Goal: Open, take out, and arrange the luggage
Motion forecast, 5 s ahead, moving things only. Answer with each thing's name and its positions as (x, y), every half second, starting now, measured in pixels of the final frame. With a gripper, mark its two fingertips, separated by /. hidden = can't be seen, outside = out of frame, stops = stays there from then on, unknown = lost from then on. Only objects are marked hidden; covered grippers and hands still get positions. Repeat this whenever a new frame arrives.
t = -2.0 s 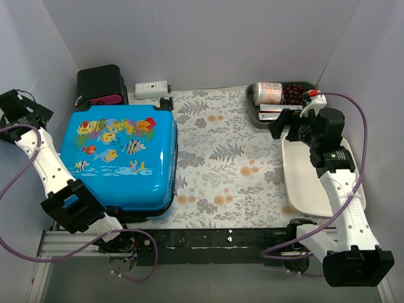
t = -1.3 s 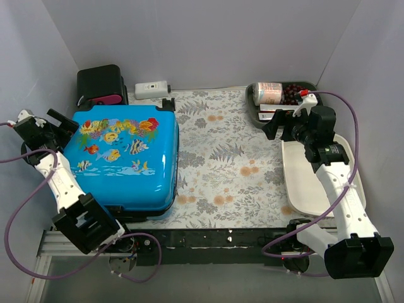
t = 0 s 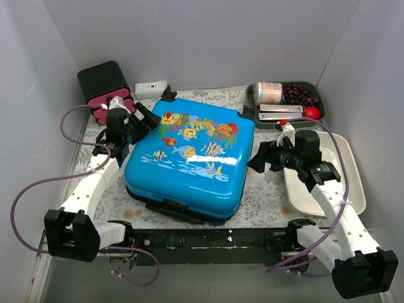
blue fish-print suitcase: (189, 159) (189, 151) (189, 144) (193, 139) (197, 138) stops
robot's left gripper: (146, 132)/(162, 119) (153, 118)/(169, 107) (151, 107)/(168, 96) (157, 101)/(174, 90) (153, 104)/(173, 92) (126, 139)/(146, 124) (134, 150)/(153, 134) (134, 150)/(153, 134) (134, 150)/(153, 134) (135, 150)/(153, 134) (128, 159)/(145, 140)
robot's right gripper: (247, 163)/(263, 159) (242, 163)/(256, 162) (242, 136)/(257, 136) (253, 127)/(271, 126) (261, 160)/(280, 160) (240, 188)/(249, 178) (234, 191)/(240, 182) (233, 189)/(237, 182) (235, 184)/(236, 183) (235, 186)/(235, 186) (236, 188)/(236, 188)

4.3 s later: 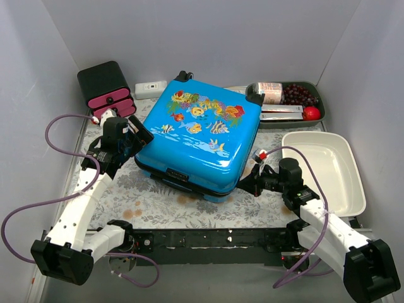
blue fish-print suitcase: (197, 138) (197, 138) (197, 138) (197, 138) (197, 138) (199, 137) (202, 136) (206, 137) stops
dark green tray of groceries: (285, 105) (285, 105) (285, 105) (285, 105) (285, 105) (286, 105) (290, 104) (294, 105) stops
robot's left gripper: (134, 150)/(153, 134) (134, 151)/(151, 134) (130, 181)/(145, 161) (157, 192)/(167, 177) (159, 194)/(165, 183) (165, 190)/(169, 181) (172, 182)/(173, 179) (167, 178)/(169, 175) (166, 179)/(168, 176) (165, 181)/(167, 178) (163, 184)/(165, 181)
robot's right gripper: (236, 184)/(236, 184) (236, 188)/(236, 188) (237, 187)/(237, 187) (236, 186)/(236, 186) (237, 184)/(237, 184) (236, 186)/(236, 186) (234, 189)/(234, 189) (224, 201)/(224, 201) (218, 204)/(218, 204) (205, 203)/(205, 203) (183, 195)/(183, 195)

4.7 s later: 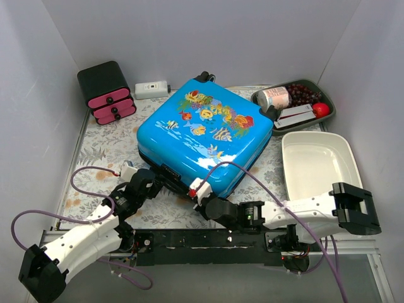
robot's left gripper: (163, 183)/(165, 181) (163, 186)/(166, 183) (157, 197)/(174, 183) (173, 196)/(187, 188) (175, 200)/(192, 189) (187, 198)/(200, 193) (187, 187)/(194, 184) (184, 191)/(187, 190) (174, 195)/(195, 190) (184, 190)/(201, 192) (188, 190)/(197, 191)
robot's right gripper: (194, 200)/(194, 200) (170, 199)/(177, 191) (190, 206)/(207, 194) (212, 176)/(231, 171) (226, 177)/(243, 173) (228, 177)/(244, 174) stops

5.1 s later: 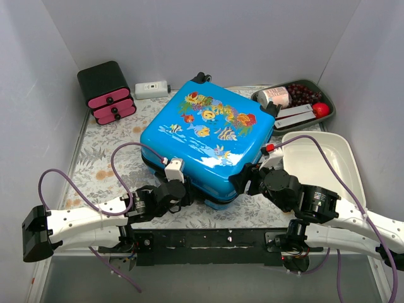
blue fish-print suitcase: (206, 142) (206, 142) (206, 142) (206, 142) (206, 142) (206, 142) (205, 142) (202, 141) (203, 142) (204, 143) (210, 133)
robot's left gripper: (190, 190)/(195, 190) (191, 191)/(193, 191) (186, 192)/(195, 192) (187, 191)/(198, 194) (186, 194)/(196, 197) (187, 191)/(195, 194) (187, 191)/(189, 192) (174, 190)/(177, 190) (184, 195)/(186, 196) (188, 197)/(190, 197) (180, 194)/(182, 194)
robot's right gripper: (229, 177)/(244, 173) (230, 176)/(245, 173) (230, 175)/(245, 173) (230, 175)/(244, 173) (230, 175)/(244, 173) (230, 175)/(244, 173) (230, 175)/(244, 173) (228, 181)/(243, 176) (211, 209)/(215, 199) (200, 203)/(208, 195) (223, 181)/(231, 178)

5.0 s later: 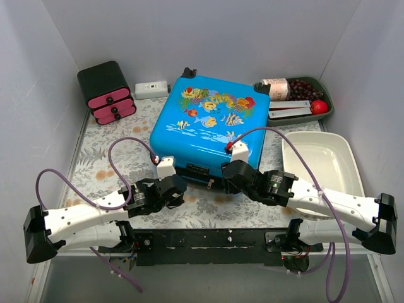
robot's left gripper: (181, 194)/(182, 194) (196, 185)/(211, 190) (205, 184)/(215, 187) (207, 182)/(215, 185) (210, 182)/(214, 183) (210, 183)/(212, 183) (196, 183)/(198, 182) (170, 175)/(172, 174) (161, 170)/(162, 169) stops
robot's right gripper: (223, 181)/(231, 178) (225, 183)/(234, 180) (230, 187)/(239, 186) (232, 187)/(241, 186) (234, 189)/(242, 189) (235, 193)/(242, 193) (225, 189)/(232, 189) (228, 187)/(235, 187) (224, 191)/(232, 188) (189, 199)/(195, 186) (187, 188)/(192, 173)

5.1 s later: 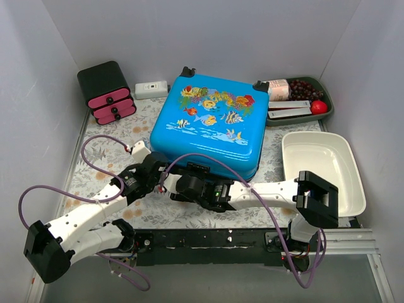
blue fish-print suitcase: (210, 131) (210, 132) (211, 134) (212, 134) (212, 134) (213, 134) (215, 135) (214, 136) (211, 142) (210, 151) (213, 149)
robot's left gripper: (163, 171)/(164, 170) (162, 170)/(163, 170) (155, 173)/(156, 172) (150, 169)/(151, 168) (151, 159)/(152, 158) (154, 149)/(155, 149) (161, 130)/(162, 130) (167, 111)/(168, 111) (158, 116)/(159, 116) (126, 129)/(126, 128) (125, 115)/(141, 102)
robot's right gripper: (186, 188)/(190, 174) (192, 182)/(192, 182) (200, 192)/(200, 192) (200, 196)/(200, 196) (201, 196)/(201, 196) (201, 197)/(201, 197) (200, 198)/(200, 198) (197, 201)/(197, 200) (199, 211)/(199, 210) (209, 227)/(213, 211) (222, 205)/(240, 197)

